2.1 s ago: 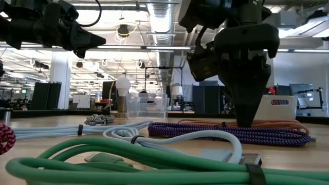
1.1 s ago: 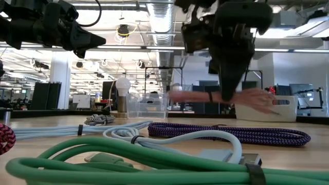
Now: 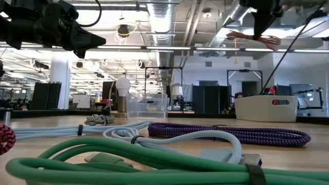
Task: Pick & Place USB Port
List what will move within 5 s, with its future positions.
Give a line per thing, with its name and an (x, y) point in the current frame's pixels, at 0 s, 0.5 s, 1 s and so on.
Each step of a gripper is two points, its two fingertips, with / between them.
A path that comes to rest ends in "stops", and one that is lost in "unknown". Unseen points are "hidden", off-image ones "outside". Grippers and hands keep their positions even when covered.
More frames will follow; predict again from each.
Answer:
orange coiled cable: (254, 40) (262, 50) (263, 65) (263, 81) (264, 94) (265, 101) hidden hidden hidden hidden hidden
robot's left gripper: (106, 42)/(106, 42) (106, 42)/(106, 42) (106, 42)/(106, 42) (106, 42)/(106, 42) (106, 42)/(106, 42) (106, 42)/(106, 42) (106, 42)/(106, 42) (106, 42)/(106, 42) (106, 41)/(106, 41) (106, 44)/(106, 43) (117, 45)/(117, 45)
robot's right gripper: (255, 40)/(255, 40) (262, 50)/(262, 50) (264, 75)/(264, 75) (262, 85)/(262, 85) (262, 97)/(263, 97) (259, 104)/(260, 104) (260, 104)/(264, 103) (234, 75)/(236, 76) (205, 55)/(206, 57) (212, 26)/(211, 27) (229, 38)/(228, 38)

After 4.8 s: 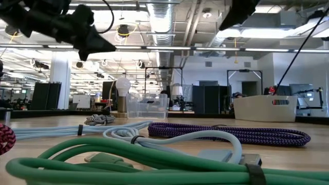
robot's left gripper: (116, 50)/(116, 50) (113, 44)/(113, 44) (105, 23)/(105, 23) (110, 31)/(110, 31) (100, 50)/(100, 50) (96, 71)/(96, 71) (111, 72)/(111, 72) (100, 103)/(108, 102) (100, 118)/(114, 117) (103, 118)/(115, 117) (99, 126)/(108, 125)
robot's right gripper: (221, 29)/(220, 30) (231, 32)/(231, 32) (249, 29)/(248, 31) (256, 42)/(256, 44) (256, 61)/(256, 62) (257, 67)/(256, 69) (257, 68)/(257, 70) (260, 74)/(259, 75) stops

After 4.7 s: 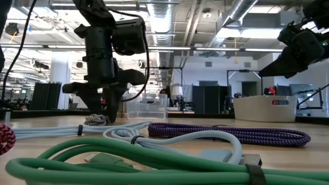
black-and-white braided cable: (99, 120) (103, 111) (107, 102) (134, 80) (157, 74) (156, 81) (151, 87) (150, 89) (149, 91) (149, 92) (150, 94)
robot's left gripper: (99, 123)/(111, 122) (99, 126)/(105, 125) (117, 106)/(119, 105) (147, 70)/(147, 69) (162, 63)/(162, 63) (163, 70)/(163, 69) (157, 85)/(158, 85) (158, 77)/(159, 77) (154, 83)/(154, 83) (155, 90)/(156, 90) (156, 90)/(157, 90)

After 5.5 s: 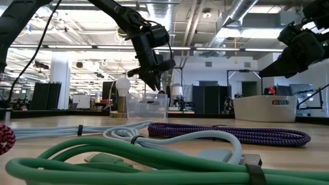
robot's left gripper: (155, 91)/(159, 90) (165, 51)/(166, 50) (134, 20)/(134, 19) (119, 13)/(119, 12) outside (115, 0)/outside (3, 19)/(3, 19) outside outside outside outside

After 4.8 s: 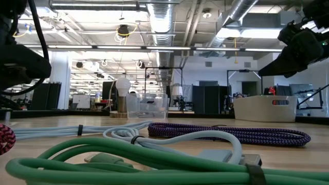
teal coiled cable: hidden hidden (18, 99) (54, 71) (104, 54) (136, 57) (151, 68) (155, 83) (154, 90) (153, 93) (153, 95)
robot's left gripper: outside outside outside/(2, 118) (98, 80)/(100, 78) (141, 43)/(142, 42) (147, 50)/(148, 49) (159, 64)/(160, 63) (161, 72)/(162, 72) (160, 84)/(160, 83) (158, 84)/(160, 83) (157, 84)/(160, 83)

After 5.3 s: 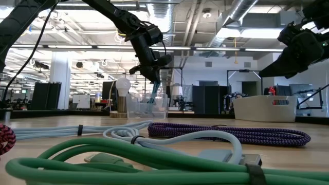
teal coiled cable: (153, 96) (152, 107) (149, 111) stops
robot's left gripper: (156, 84)/(159, 84) (155, 84)/(162, 83) (163, 68)/(167, 65) (169, 50)/(173, 46) (182, 31)/(185, 24) (153, 11)/(154, 3) (118, 33)/(119, 27) (105, 62)/(109, 55) (115, 62)/(120, 55) (104, 95)/(110, 89) (110, 97)/(118, 90)

